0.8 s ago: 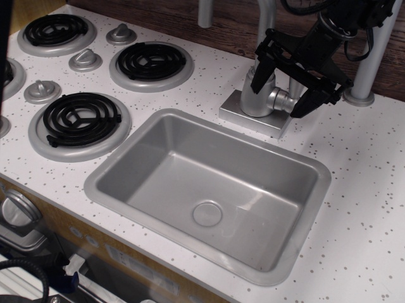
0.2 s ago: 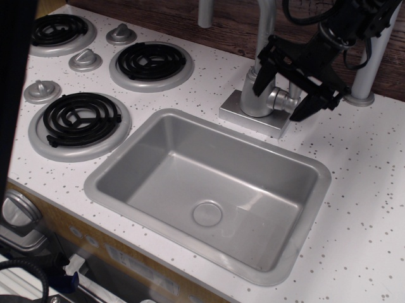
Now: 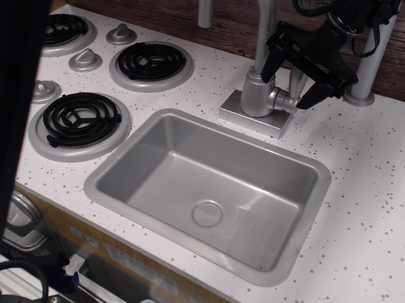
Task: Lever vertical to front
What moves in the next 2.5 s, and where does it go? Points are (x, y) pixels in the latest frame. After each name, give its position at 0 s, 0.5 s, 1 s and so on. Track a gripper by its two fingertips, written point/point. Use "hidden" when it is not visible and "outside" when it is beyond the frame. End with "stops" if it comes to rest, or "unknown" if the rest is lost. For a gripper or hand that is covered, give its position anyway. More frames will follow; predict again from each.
silver faucet lever: (296, 86) (296, 86) (296, 87) (291, 95) (285, 110) (282, 117)
black robot gripper: (265, 81)/(299, 107) (274, 71)/(306, 98) (282, 74)/(302, 90) (272, 99)/(291, 112) (264, 126)/(284, 136) (252, 132)/(286, 150)

